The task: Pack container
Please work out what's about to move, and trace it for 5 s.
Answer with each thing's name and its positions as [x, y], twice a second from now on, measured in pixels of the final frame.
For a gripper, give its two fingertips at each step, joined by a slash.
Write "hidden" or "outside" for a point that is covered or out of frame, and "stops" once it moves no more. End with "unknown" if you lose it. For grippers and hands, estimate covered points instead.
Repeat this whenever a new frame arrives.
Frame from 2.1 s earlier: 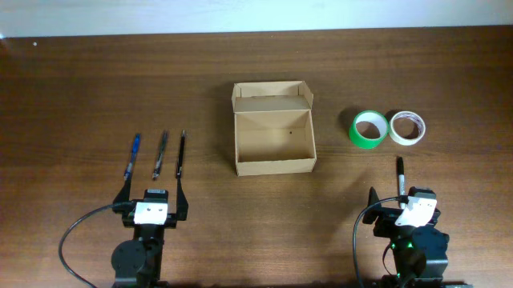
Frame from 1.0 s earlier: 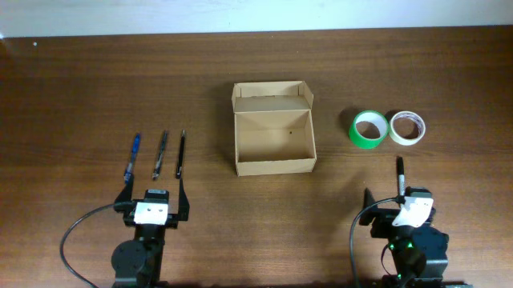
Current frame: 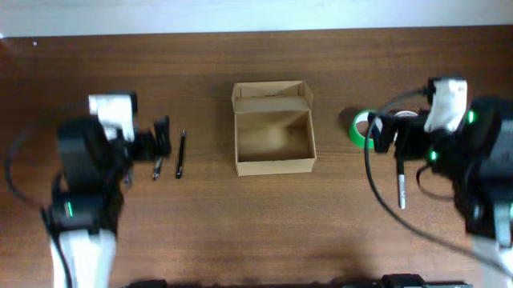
green tape roll: [368, 130] [368, 130] [368, 130] [368, 130] [368, 128] [319, 124] [268, 127] [259, 137] [257, 137] stops
robot's left gripper: [119, 118]/[166, 119] [120, 99]/[159, 97] [125, 104]/[163, 102] stops
robot's right gripper: [371, 117]/[416, 114] [375, 110]/[405, 121] [369, 122]/[392, 135] [371, 134]/[388, 145] [379, 144]/[380, 144] [353, 70]/[353, 70] [279, 123]/[279, 123] [270, 130]/[271, 130] [266, 134]/[273, 130] [271, 70]/[282, 63] [418, 79]/[448, 80]

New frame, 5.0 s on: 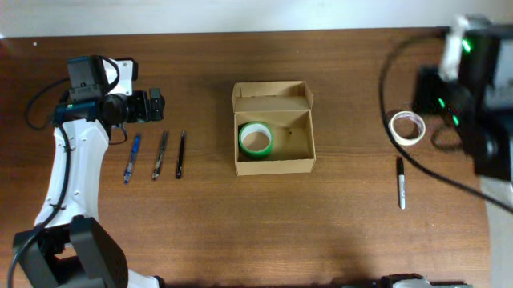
white tape roll: [406, 128] [406, 128] [406, 128] [406, 128] [405, 132] [374, 130] [323, 124] [273, 117] [257, 129] [258, 138] [262, 147]
robot's right gripper: [418, 79]/[448, 80] [425, 127]/[445, 143] [413, 116]/[424, 136] [411, 130]/[421, 148] [408, 140]/[416, 153] [407, 141]/[407, 141] [366, 44]/[366, 44] [285, 99]/[285, 98] [269, 122]/[269, 122] [271, 136]/[274, 135] [280, 117]/[300, 104]

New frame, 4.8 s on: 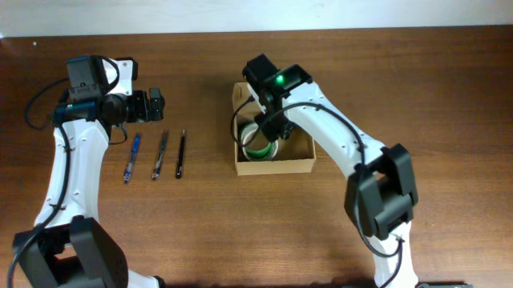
white tape roll: [260, 142] [266, 154] stops
white marker with black cap: hidden [401, 182] [401, 182] [401, 182] [400, 182] [394, 180] [390, 179] [390, 179] [390, 179] [391, 179] [393, 170]
robot's right gripper: [272, 137]/[287, 128] [373, 85]/[405, 80] [405, 152]/[431, 156] [387, 167]/[412, 171] [388, 176]/[411, 180] [392, 177]/[396, 178] [395, 152]/[399, 153] [399, 116]/[408, 117] [385, 170]/[401, 173] [385, 181]/[401, 185] [392, 183]/[392, 183]

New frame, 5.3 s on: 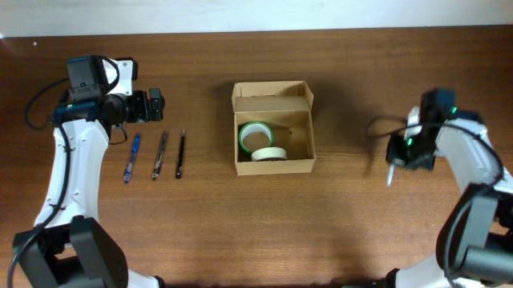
white marker with black cap: [394, 159] hidden hidden hidden hidden hidden [282, 153] stops
robot's left gripper: [126, 104]/[163, 102] [126, 104]/[163, 102] [126, 104]/[163, 102] [126, 104]/[163, 102] [126, 104]/[163, 102] [126, 104]/[163, 102] [130, 112]/[167, 110] [90, 81]/[139, 81] [93, 126]/[132, 124] [115, 142]/[142, 143] [129, 160]/[145, 161]
robot's right gripper: [391, 163]/[392, 163] [321, 105]/[322, 104] [278, 144]/[278, 144] [279, 145]/[279, 145] [273, 138]/[273, 138] [280, 147]/[285, 121] [380, 80]/[432, 55] [431, 107]/[483, 119] [416, 112]/[462, 125] [413, 114]/[457, 126] [412, 114]/[457, 126]

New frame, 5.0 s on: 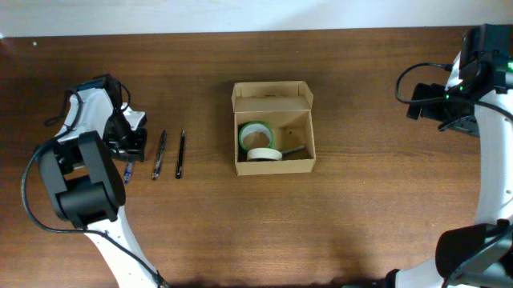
blue pen: [131, 158] [131, 158] [125, 121] [186, 80] [254, 105] [271, 132] [271, 138] [265, 139] stops
robot's left gripper: [129, 160]/[145, 161] [135, 161]/[135, 161] [132, 143]/[133, 143] [182, 46]/[182, 47] [265, 116]/[265, 117] [272, 132]/[272, 133] [267, 132]/[269, 144] [250, 79]/[260, 103] [138, 110]/[165, 116] [142, 140]/[166, 142] [154, 152]/[169, 154]

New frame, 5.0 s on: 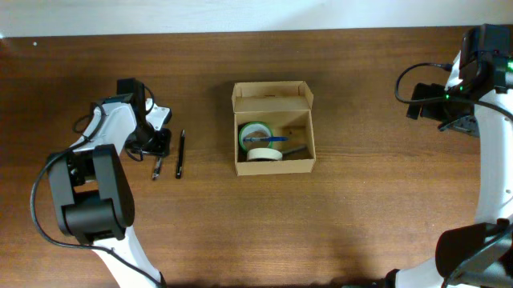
grey pen: [160, 155] [159, 155] [151, 66] [249, 101] [262, 119] [267, 129] stops
robot's left gripper: [154, 152]/[169, 154] [162, 153]/[162, 153] [157, 60]/[157, 61] [251, 104]/[251, 104] [278, 134]/[278, 134] [278, 130]/[280, 142] [249, 70]/[262, 97] [141, 113]/[165, 117] [165, 142]/[183, 144] [174, 148]/[190, 150] [179, 151]/[184, 151]

